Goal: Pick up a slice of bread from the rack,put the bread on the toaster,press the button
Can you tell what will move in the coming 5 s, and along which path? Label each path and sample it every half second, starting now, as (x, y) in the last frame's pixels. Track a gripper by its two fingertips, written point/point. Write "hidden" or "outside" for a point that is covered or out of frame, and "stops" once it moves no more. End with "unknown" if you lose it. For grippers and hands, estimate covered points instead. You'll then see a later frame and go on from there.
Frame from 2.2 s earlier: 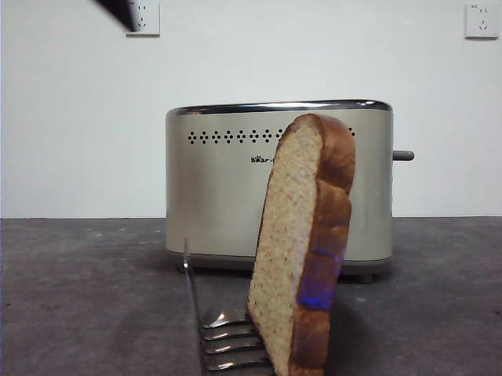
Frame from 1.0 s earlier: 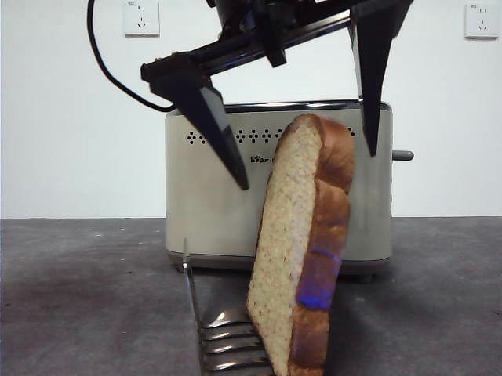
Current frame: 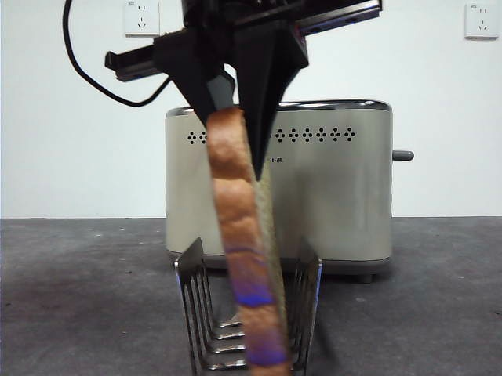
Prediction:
slice of bread: (251, 244) (252, 62) hidden (268, 0) (267, 26) (265, 57) (262, 82) (270, 92) (273, 102) (272, 108) (271, 106)
left gripper: (239, 183)/(258, 180) outside outside outside outside (244, 34)/(247, 31) (248, 65)/(252, 61) (260, 76)/(263, 73) (266, 88)/(269, 83) (272, 87)/(277, 80) (278, 74)/(286, 66)

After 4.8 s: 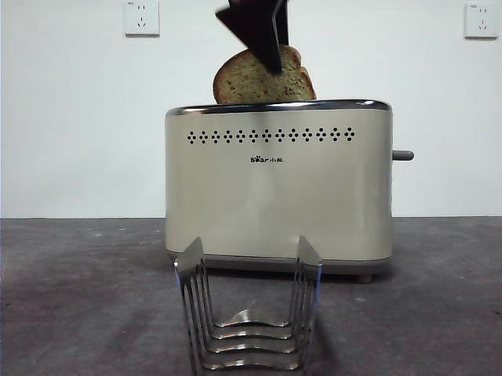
slice of bread: (271, 106) (271, 106) (271, 106) (271, 114) (272, 144) (274, 148) (275, 151) (275, 152) (276, 150) (281, 124) (281, 124)
gray toaster lever: (403, 156) (403, 156) (403, 156) (403, 165) (402, 192) (402, 203) (402, 207) (402, 209) (402, 206) (402, 164) (402, 164)
right gripper: outside outside (406, 121)/(409, 124) (400, 155)/(403, 157) (391, 181)/(394, 184) (391, 193)/(394, 195) (392, 197)/(395, 200) (395, 200)/(398, 202) (396, 198)/(399, 201) (414, 163)/(417, 165) (436, 16)/(439, 18)

